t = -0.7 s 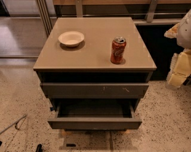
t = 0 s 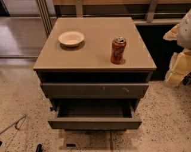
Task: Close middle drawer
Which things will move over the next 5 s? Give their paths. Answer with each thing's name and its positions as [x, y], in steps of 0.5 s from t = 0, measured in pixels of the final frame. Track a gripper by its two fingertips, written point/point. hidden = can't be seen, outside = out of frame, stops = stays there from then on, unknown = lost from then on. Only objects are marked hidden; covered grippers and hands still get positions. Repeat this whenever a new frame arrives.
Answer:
robot gripper: [164, 37]/[166, 85] [151, 72]/[152, 98] [138, 106]/[139, 111] [133, 116]/[134, 121] [128, 126]/[130, 130] [123, 134]/[125, 138] [121, 137]/[122, 140] [120, 138]/[121, 141] [118, 136]/[118, 139] [113, 132]/[113, 134] [111, 130]/[111, 132]

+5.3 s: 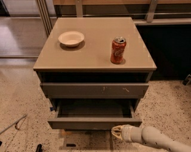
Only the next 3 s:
grey middle drawer: [95, 114] [95, 114] [95, 111] [95, 108] [95, 105] stops
robot gripper: [112, 130]/[112, 132] [111, 128]/[111, 130] [109, 124]/[109, 125] [107, 119]/[107, 121] [106, 115]/[106, 117] stops

